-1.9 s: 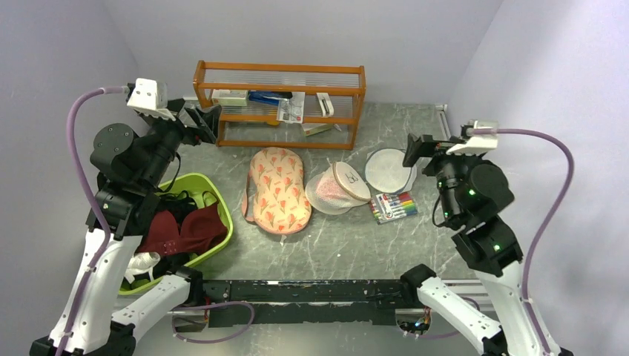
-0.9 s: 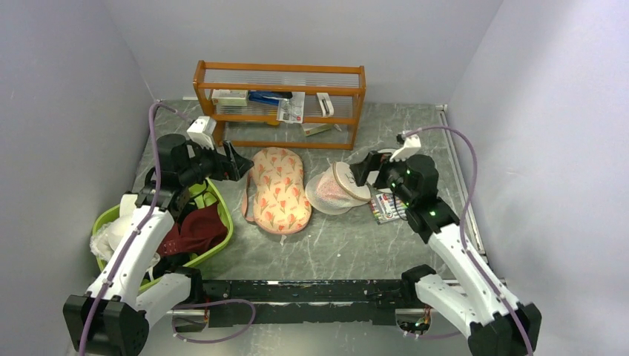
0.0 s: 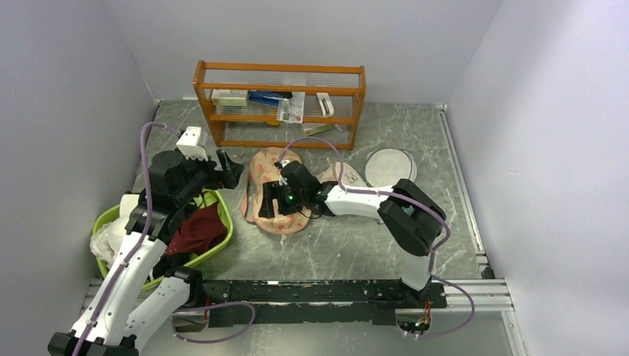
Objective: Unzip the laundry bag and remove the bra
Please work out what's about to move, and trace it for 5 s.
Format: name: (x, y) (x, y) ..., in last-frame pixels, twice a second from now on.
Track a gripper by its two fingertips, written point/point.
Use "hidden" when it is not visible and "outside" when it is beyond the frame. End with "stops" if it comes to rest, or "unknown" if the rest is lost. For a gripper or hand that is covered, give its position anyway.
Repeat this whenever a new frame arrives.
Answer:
peach patterned laundry bag: (277, 191) (280, 199) (307, 211) (308, 211) (308, 211) (310, 211) (306, 202) (310, 202) (301, 199) (295, 200) (293, 200)
pinkish mesh pouch with beige rim: (339, 186) (342, 184) (371, 166) (372, 165) (373, 165) (373, 166) stops
round white mesh bag: (390, 171) (390, 171) (412, 154) stops
robot's left gripper: (217, 163)/(243, 166) (219, 165)/(244, 168) (224, 167)/(249, 171) (228, 169)/(252, 173) (252, 183)/(271, 187) (282, 222)/(302, 221) (285, 178)/(306, 177) (285, 200)/(304, 203) (277, 203)/(299, 204) (275, 197)/(299, 202) (304, 190)/(327, 204)
robot's right gripper: (259, 215)/(277, 211) (280, 220)/(298, 217) (326, 193)/(347, 193) (292, 212)/(313, 201) (321, 208)/(345, 202) (324, 219)/(348, 216) (287, 241)/(306, 232) (325, 195)/(347, 193) (317, 224)/(336, 222) (308, 207)/(326, 203) (344, 196)/(366, 197)

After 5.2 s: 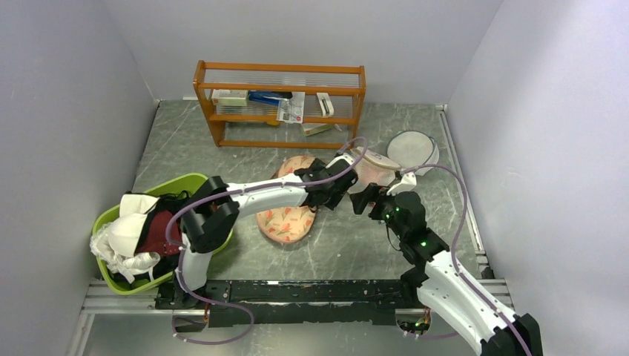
peach patterned laundry bag: (292, 200) (289, 200) (286, 206) (285, 215) (286, 215) (286, 216) (286, 219) (287, 221) (288, 222) stops
robot's left gripper: (310, 184)/(330, 198) (319, 184)/(326, 189) (321, 186)/(321, 186) (315, 199)/(315, 199) (315, 198)/(315, 198) (316, 201)/(316, 201) (317, 201)/(317, 201) (317, 202)/(317, 202) (318, 203)/(318, 204) (320, 193)/(332, 213) (323, 196)/(334, 209)
robot's right gripper: (352, 194)/(375, 196) (361, 194)/(385, 198) (346, 204)/(367, 203) (334, 198)/(345, 194) (330, 202)/(335, 198) (331, 200)/(335, 197) (332, 200)/(333, 199) (336, 198)/(337, 197) (341, 196)/(342, 196) (337, 198)/(338, 198) (335, 199)/(336, 198)

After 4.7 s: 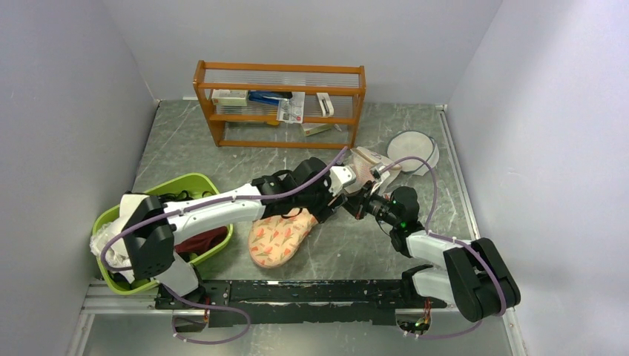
peach patterned laundry bag: (289, 227) (288, 227) (289, 231) (288, 230) (291, 225) (291, 215) (286, 199) (283, 192) stops
robot's left gripper: (324, 195)/(335, 213) (325, 198)/(331, 205) (332, 211)/(332, 212) (327, 209)/(331, 218) (310, 219)/(325, 237) (295, 246)/(317, 257) (272, 216)/(296, 224) (275, 201)/(298, 210) (316, 194)/(333, 212) (308, 201)/(323, 219) (313, 208)/(315, 211)
robot's right gripper: (336, 198)/(337, 198) (335, 199)/(336, 198) (340, 198)/(340, 198) (339, 199)/(340, 198) (339, 198)/(340, 198) (339, 199)/(340, 198) (327, 206)/(327, 206) (321, 206)/(322, 206) (338, 192)/(345, 190) (338, 199)/(350, 197) (329, 205)/(339, 201)

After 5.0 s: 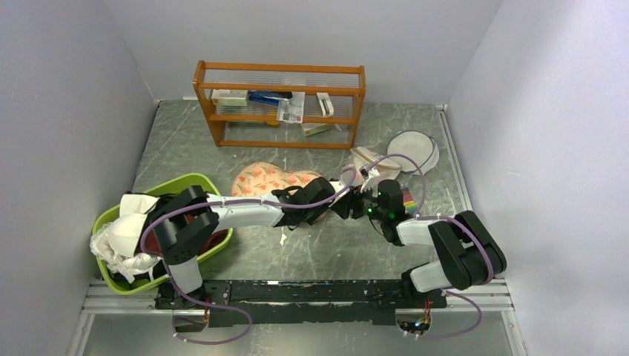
robot's right gripper: (330, 205)/(340, 201) (324, 207)/(331, 202) (324, 209)/(326, 206) (323, 208)/(324, 206) (324, 207)/(325, 206) (324, 208)/(326, 207) (325, 210)/(326, 209) (326, 211)/(327, 209) (327, 211)/(327, 210) (331, 205)/(331, 205) (333, 195)/(334, 195)

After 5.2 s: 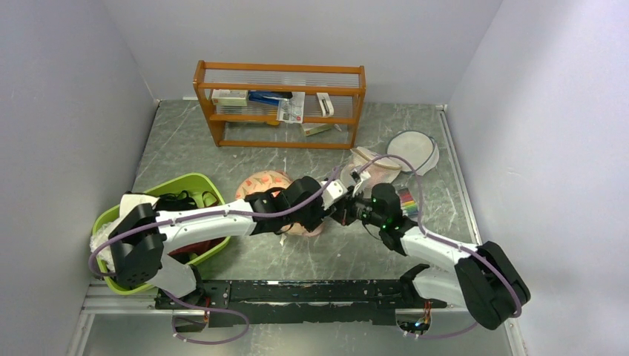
peach patterned laundry bag: (281, 203) (280, 208) (282, 213) (281, 216) (279, 217) (275, 218) (282, 216) (306, 207) stops
robot's left gripper: (315, 206)/(323, 219) (299, 224)/(316, 236) (295, 230)/(313, 242) (299, 235)/(314, 245) (298, 241)/(298, 241) (291, 247)/(291, 247) (290, 237)/(290, 237) (281, 220)/(293, 227) (289, 222)/(305, 234) (291, 235)/(298, 239) (282, 240)/(285, 241)
robot's right gripper: (323, 209)/(323, 209) (321, 228)/(322, 228) (323, 235)/(323, 235) (319, 240)/(319, 240) (317, 233)/(318, 233) (315, 215)/(316, 215) (319, 225)/(320, 225) (313, 240)/(314, 239) (311, 236)/(311, 236) (311, 235)/(311, 235) (317, 225)/(318, 225)

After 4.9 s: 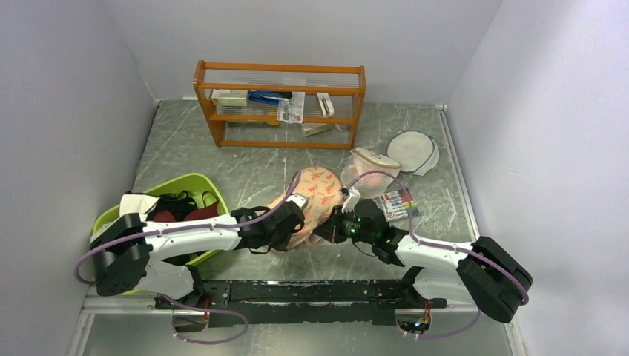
peach patterned laundry bag: (306, 208) (313, 204) (308, 209) (300, 216) (295, 215) (293, 214) (292, 215) (285, 225) (282, 229) stops
robot's left gripper: (284, 240)/(286, 241) (275, 241)/(277, 241) (279, 231)/(295, 240) (296, 224)/(311, 234) (289, 235)/(291, 236) (285, 233)/(285, 233) (279, 234)/(280, 234) (293, 220)/(309, 230) (307, 224)/(316, 230) (310, 223)/(310, 223) (304, 220)/(304, 220)
robot's right gripper: (314, 230)/(315, 229) (337, 208)/(338, 208) (325, 217)/(325, 217) (309, 228)/(310, 228) (306, 229)/(307, 229) (319, 223)/(319, 222) (339, 209)/(339, 208) (325, 218)/(326, 218) (321, 220)/(322, 220) (328, 215)/(328, 215) (330, 206)/(331, 206)

